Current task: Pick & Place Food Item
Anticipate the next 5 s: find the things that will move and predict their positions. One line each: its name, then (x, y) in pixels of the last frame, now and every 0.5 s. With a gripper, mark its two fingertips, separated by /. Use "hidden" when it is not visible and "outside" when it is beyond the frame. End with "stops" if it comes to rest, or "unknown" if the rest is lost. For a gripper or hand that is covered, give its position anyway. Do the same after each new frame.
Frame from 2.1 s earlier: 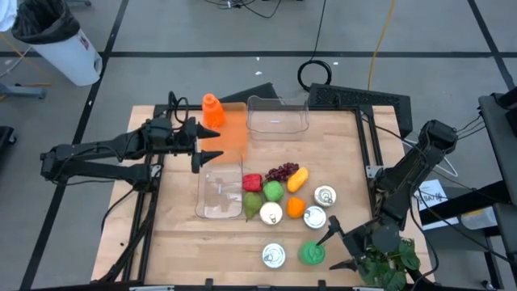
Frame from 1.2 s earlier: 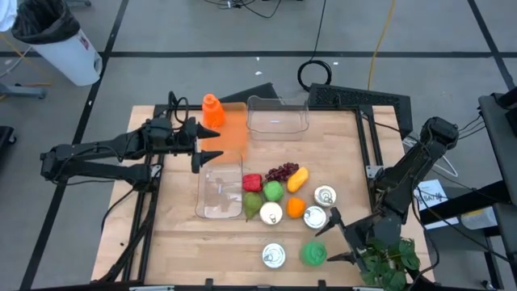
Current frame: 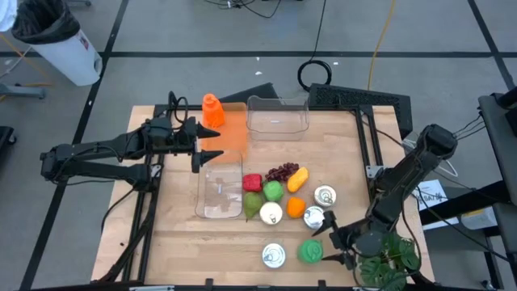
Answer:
green bottle: (310, 251) (308, 257) (306, 257) (301, 243) (296, 228) (287, 204) (279, 179) stops
robot's left gripper: (221, 134)/(224, 151) (221, 134)/(224, 151) (221, 133)/(224, 151) (221, 130)/(224, 148) (223, 132)/(226, 148) (232, 135)/(235, 151) (255, 146)/(255, 167) (276, 162)/(274, 185) (281, 161)/(282, 183) stops
robot's right gripper: (321, 260)/(313, 238) (316, 269)/(306, 247) (314, 266)/(306, 247) (314, 266)/(306, 248) (309, 248)/(303, 229) (289, 201)/(290, 183) (283, 182)/(286, 166) stops

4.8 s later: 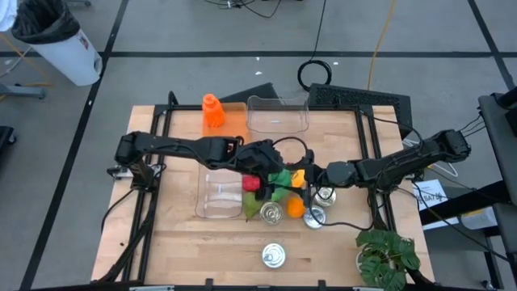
green bottle: (279, 180) (279, 180) (268, 166) (239, 132) (226, 122) (224, 128) (222, 133) stops
robot's left gripper: (282, 164)/(282, 185) (280, 168)/(280, 181) (259, 142)/(262, 156) (220, 98)/(228, 109) (218, 111)/(225, 118) (217, 118)/(225, 125) (217, 116)/(227, 126) (216, 99)/(226, 111) (188, 107)/(198, 121) (190, 129)/(197, 143) (202, 150)/(203, 164)
robot's right gripper: (282, 185)/(284, 168) (282, 185)/(284, 169) (284, 183)/(286, 166) (285, 184)/(287, 167) (286, 184)/(287, 167) (286, 184)/(287, 167) (286, 184)/(287, 167) (286, 184)/(287, 168) (296, 182)/(297, 165) (301, 189)/(301, 171) (303, 192)/(303, 176)

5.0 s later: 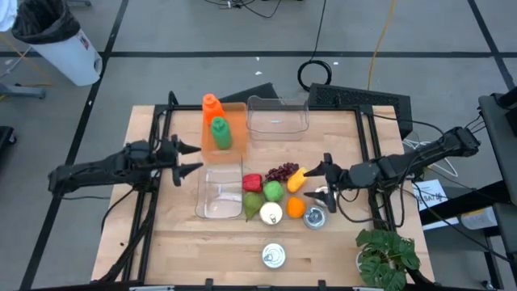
blue-labeled tin can: (325, 196) (325, 196) (325, 194) (324, 179) (323, 163) (325, 159) (327, 157) hidden hidden hidden hidden
robot's right gripper: (303, 192)/(303, 176) (325, 190)/(331, 178) (330, 186)/(336, 173) (332, 173)/(339, 161) (336, 170)/(344, 159) (331, 169)/(338, 159) (318, 165)/(323, 153) (321, 156)/(322, 141) (329, 162)/(325, 147) stops

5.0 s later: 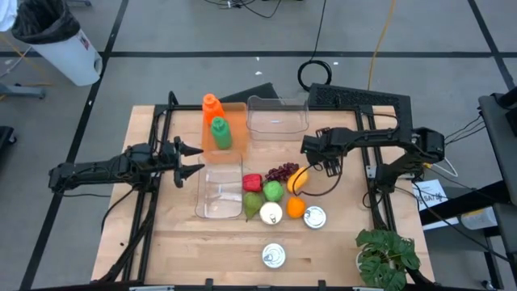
blue-labeled tin can: hidden hidden (297, 156) (271, 167) (265, 172) (265, 175) (229, 158) (221, 170) (222, 173) stops
robot's left gripper: (204, 152)/(205, 165) (204, 152)/(205, 165) (205, 146)/(207, 158) (227, 156)/(227, 171) (257, 167)/(257, 185) (263, 170)/(262, 182) (227, 155)/(230, 166) (221, 167)/(221, 176) (222, 172)/(221, 182) (224, 169)/(222, 188) (233, 175)/(232, 192)
robot's right gripper: (329, 158)/(326, 148) (326, 159)/(326, 150) (297, 160)/(299, 149) (272, 171)/(274, 159) (271, 179)/(272, 167) (271, 181)/(272, 168) (282, 193)/(281, 175) stops

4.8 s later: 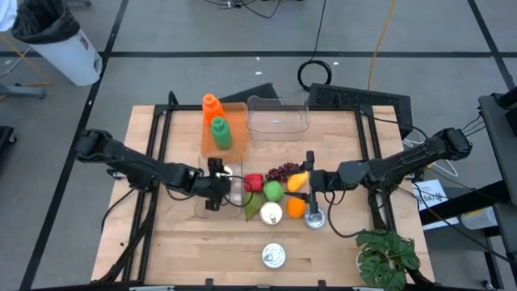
silver tin can: (314, 217) (314, 217) (314, 217) (314, 217) (316, 211) (317, 205) (318, 200) (318, 195) (319, 194) (319, 194) (322, 187)
robot's left gripper: (228, 173)/(227, 190) (222, 170)/(222, 188) (210, 166)/(209, 185) stops
robot's right gripper: (283, 191)/(282, 174) (287, 195)/(288, 180) (316, 204)/(321, 193) (319, 210)/(324, 200) (322, 200)/(327, 189) (322, 185)/(328, 173) (326, 188)/(329, 175) (320, 185)/(324, 171) (325, 178)/(328, 164) (323, 186)/(327, 171) (327, 174)/(331, 159)

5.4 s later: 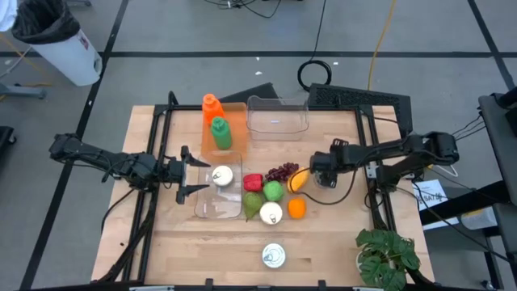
silver tin can: (325, 178) (314, 212) (315, 208) (316, 205) (316, 197) (316, 193) stops
robot's left gripper: (211, 166)/(210, 185) (211, 167)/(210, 185) (211, 166)/(210, 185) (211, 166)/(210, 185) (211, 167)/(210, 185) (211, 167)/(210, 185) (214, 163)/(214, 179) (222, 167)/(223, 183) stops
robot's right gripper: (329, 171)/(333, 157) (317, 199)/(321, 187) (318, 197)/(321, 184) (322, 193)/(325, 179) (326, 184)/(329, 170) (324, 186)/(328, 172) (323, 187)/(327, 173) (320, 180)/(325, 167) (320, 179)/(325, 166) (317, 198)/(320, 182) (315, 197)/(318, 187)

